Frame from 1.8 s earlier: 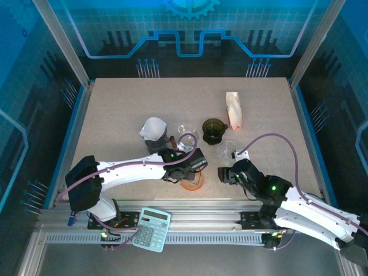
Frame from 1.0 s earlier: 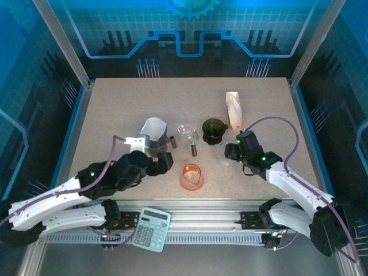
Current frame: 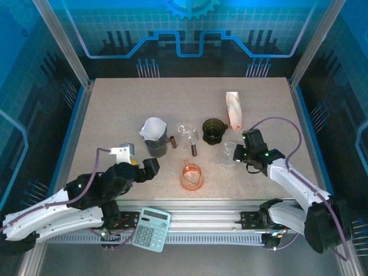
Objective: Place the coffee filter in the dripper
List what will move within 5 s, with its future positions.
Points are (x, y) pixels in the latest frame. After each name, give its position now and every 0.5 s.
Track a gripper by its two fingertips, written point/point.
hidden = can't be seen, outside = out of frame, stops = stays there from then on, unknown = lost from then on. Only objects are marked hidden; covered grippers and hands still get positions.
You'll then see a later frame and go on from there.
clear dripper: (229, 154) (209, 150) (193, 165) stops
robot's right gripper: (238, 152)/(239, 152) (218, 144)/(220, 143) (200, 158)/(201, 158) (198, 160)/(199, 160) (196, 162)/(204, 160) (200, 153)/(215, 150) (223, 118)/(234, 118) (228, 110)/(234, 110) (228, 106)/(232, 107) stops

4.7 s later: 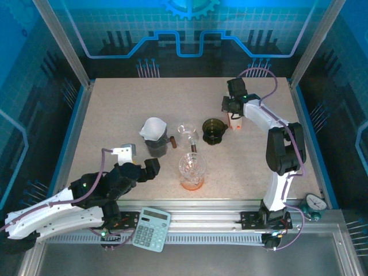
white paper coffee filter: hidden (235, 121) (224, 135) (213, 150) (202, 164) (199, 163) (195, 165) stops
robot's left gripper: (136, 162)/(157, 160) (136, 162)/(157, 160) (136, 162)/(157, 160) (136, 161)/(157, 160) (136, 161)/(156, 160) (136, 161)/(156, 160) (135, 161)/(155, 160) (136, 162)/(156, 161) (146, 161)/(165, 160) (165, 158)/(181, 159) (170, 159)/(183, 159)
robot's right gripper: (229, 106)/(230, 106) (232, 108)/(232, 108) (237, 111)/(237, 111) (223, 139)/(223, 139) (202, 156)/(202, 156) (188, 160)/(189, 160) (184, 164)/(184, 164) (182, 168)/(186, 165) (188, 166)/(198, 157) (202, 155)/(207, 151) (202, 156)/(202, 156)

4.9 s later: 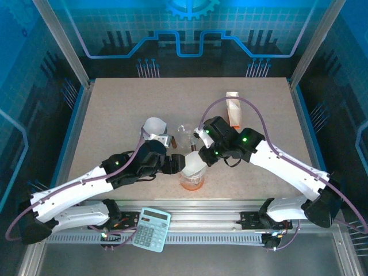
robot's left gripper: (170, 159)/(184, 160) (172, 159)/(184, 160) (176, 162)/(186, 164) (176, 161)/(184, 162) (178, 162)/(184, 163) stops
robot's right gripper: (202, 155)/(203, 154) (201, 157)/(202, 156) (201, 157)/(201, 156) (201, 157)/(201, 156) (196, 160)/(208, 151) (198, 169)/(209, 160) (191, 163)/(205, 152) (193, 168)/(206, 158) stops

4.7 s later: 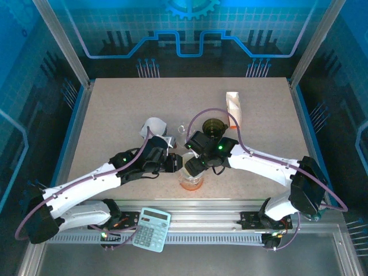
robot's left gripper: (179, 162)/(182, 162) (178, 162)/(183, 162) (180, 162)/(181, 162) (177, 163)/(182, 163) (178, 163)/(182, 163) (177, 163)/(183, 163) (173, 162)/(185, 162) (157, 156)/(175, 156) (145, 155)/(163, 153) stops
robot's right gripper: (192, 168)/(205, 158) (192, 168)/(205, 158) (192, 168)/(205, 158) (191, 168)/(205, 158) (192, 165)/(206, 155) (203, 155)/(218, 145) (210, 164)/(226, 154) (213, 183)/(224, 177) (207, 190)/(213, 188) (202, 188)/(207, 186) (199, 188)/(203, 186)

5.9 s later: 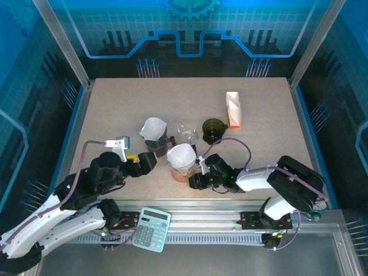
orange glass carafe: (182, 168) (178, 165) (176, 162) stops
clear dripper: (182, 158) (177, 154) (174, 151) stops
white paper coffee filter: (182, 156) (176, 152) (173, 149) stops
clear glass server with wooden handle: (188, 136) (188, 136) (188, 136) (188, 136) (188, 136) (187, 136) (187, 132) (194, 121) (207, 139) (214, 161) (208, 179)
robot's right gripper: (188, 182)/(192, 181) (182, 177)/(185, 176) (187, 176)/(193, 175) (197, 140)/(208, 138) (187, 124)/(194, 122) (190, 126)/(192, 126) (192, 125)/(193, 125) (199, 111)/(199, 111) (220, 117)/(220, 117) (218, 157)/(219, 157) (212, 168)/(213, 167)

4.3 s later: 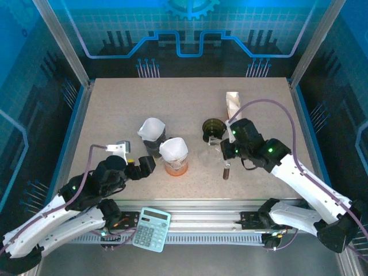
orange glass carafe: (176, 162) (176, 162) (176, 162) (176, 162) (176, 162) (176, 162) (179, 159) (182, 156) (185, 153) stops
clear dripper: (174, 151) (174, 151) (174, 151) (174, 151) (174, 151) (174, 151) (178, 148) (181, 145) (184, 142) stops
white paper coffee filter: (174, 149) (174, 149) (174, 149) (174, 149) (174, 149) (174, 149) (177, 145) (181, 142) (183, 139) stops
clear glass server with wooden handle: (216, 154) (210, 172) (207, 178) (205, 177) stops
robot's left gripper: (135, 161)/(153, 158) (136, 163)/(154, 160) (143, 167)/(154, 165) (153, 180)/(160, 178) (162, 177)/(164, 176) (166, 173)/(166, 173) (170, 170)/(170, 170) (176, 162)/(176, 162) (175, 161)/(175, 161) (163, 169)/(169, 165) (153, 175)/(167, 167)
robot's right gripper: (223, 145)/(224, 144) (214, 167)/(215, 167) (212, 167)/(212, 167) (211, 168)/(213, 166) (210, 166)/(213, 164) (213, 161)/(218, 159) (217, 157)/(222, 155) (220, 159)/(225, 157) (221, 154)/(231, 152) (217, 136)/(228, 138) (216, 128)/(224, 132)

